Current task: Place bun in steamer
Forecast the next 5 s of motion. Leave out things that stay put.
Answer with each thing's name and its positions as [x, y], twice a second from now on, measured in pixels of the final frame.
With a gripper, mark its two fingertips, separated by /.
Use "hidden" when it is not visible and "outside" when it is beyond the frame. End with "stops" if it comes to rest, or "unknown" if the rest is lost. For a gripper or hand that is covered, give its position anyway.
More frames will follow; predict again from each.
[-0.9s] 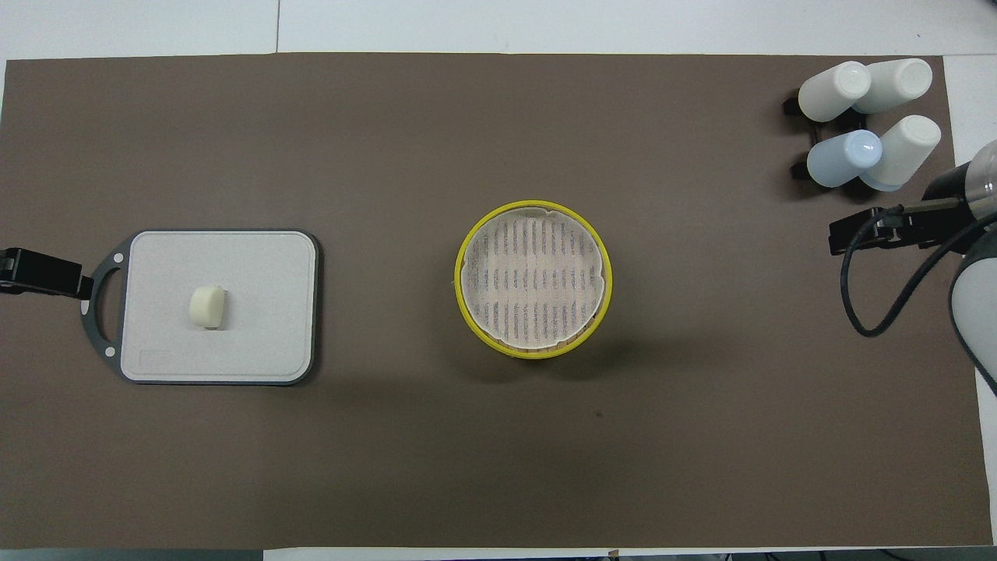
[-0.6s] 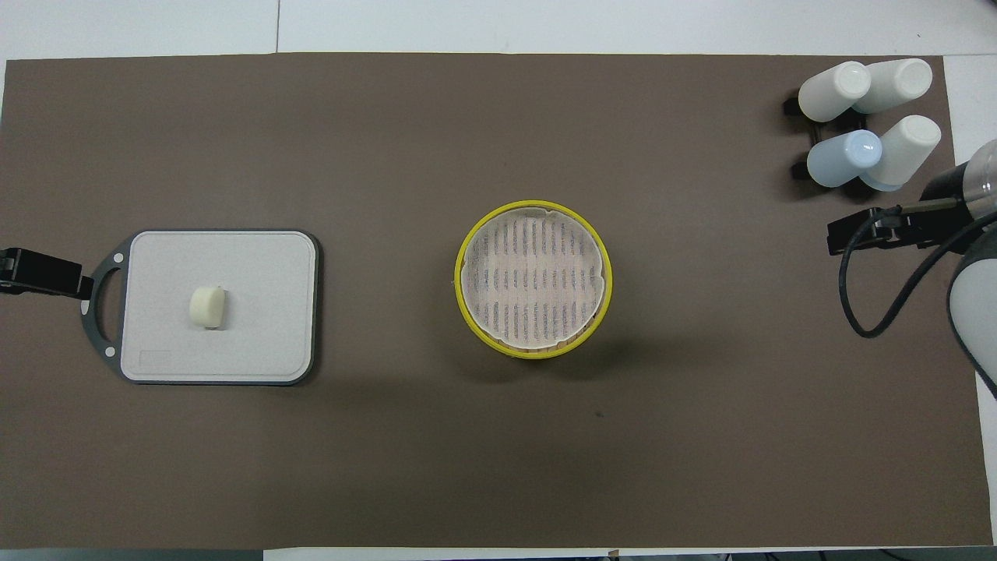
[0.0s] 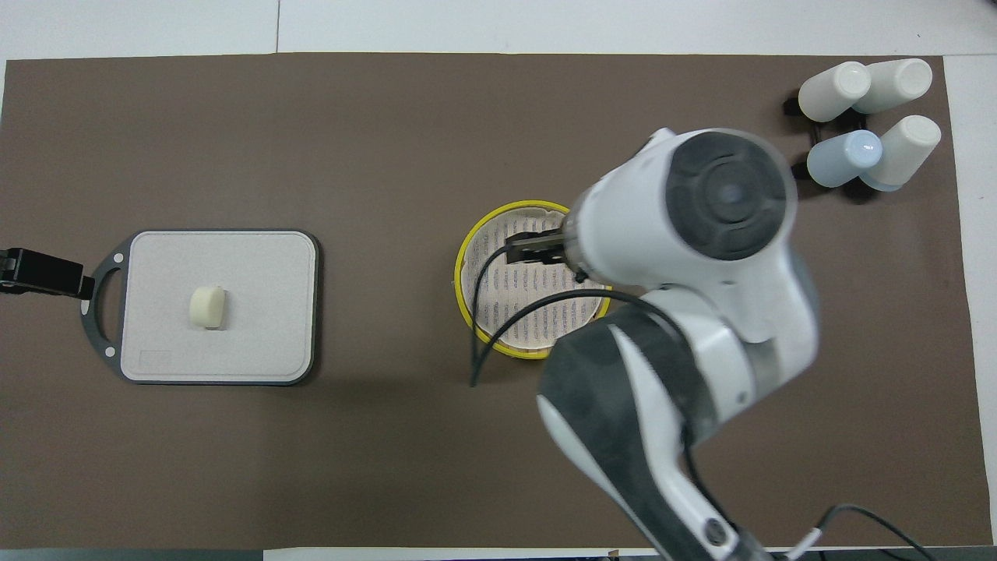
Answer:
white bun: [207, 307] [207, 307] [207, 307] [209, 302] [211, 293] [313, 244] hidden hidden [534, 299] hidden hidden
yellow-rimmed steamer lid: [533, 279] [533, 279] [535, 278] [633, 257] [794, 224] [879, 203] [877, 204] [874, 204] [845, 201] [623, 255] [557, 272]
robot's left gripper: [82, 287]/outside [171, 305]/[104, 304] [228, 314]/[173, 309] [232, 310]/[183, 303] [217, 308]/[206, 306] [312, 233]/[299, 236] [525, 288]/[513, 290] [537, 296]/[519, 300] [498, 264]/[439, 285] [242, 248]/[169, 267] [140, 267]/[60, 275]
robot's right gripper: [602, 248]/[530, 253] [508, 282]/[448, 288] [502, 284]/[455, 286] [485, 286]/[479, 286] [741, 235]/[734, 237] [831, 237]/[825, 240] [824, 240]/[819, 243] [823, 240]/[817, 244] [797, 235]/[791, 238] [520, 273]/[513, 275] [477, 284]/[471, 284]

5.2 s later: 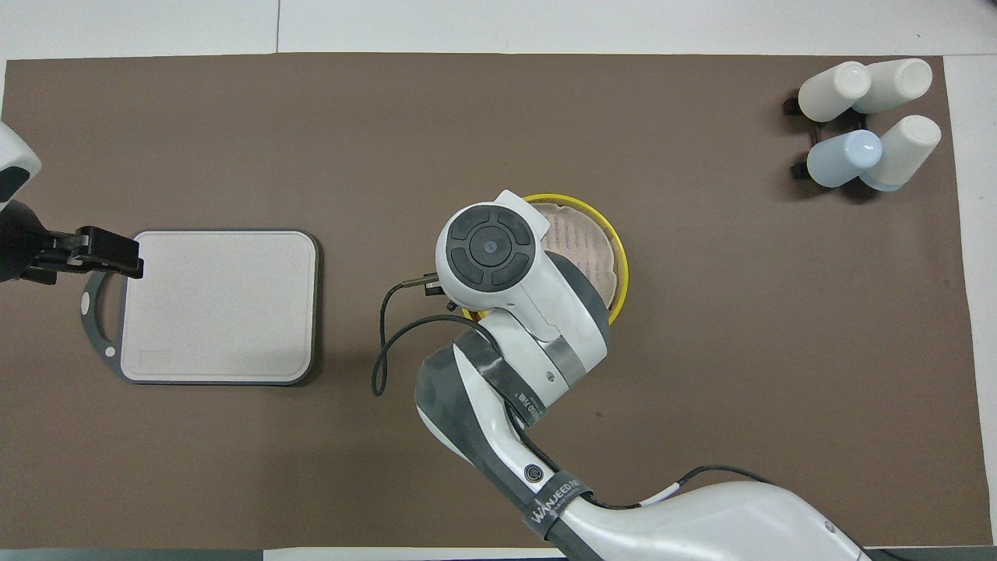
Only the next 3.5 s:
robot's right gripper: [475, 284]/[469, 285] [463, 286]/[457, 286] [474, 280]/[450, 281] [606, 223]/[536, 224] [833, 263]/[753, 268] [864, 244]/[786, 254] [882, 238]/[803, 242] [903, 223]/[820, 227]

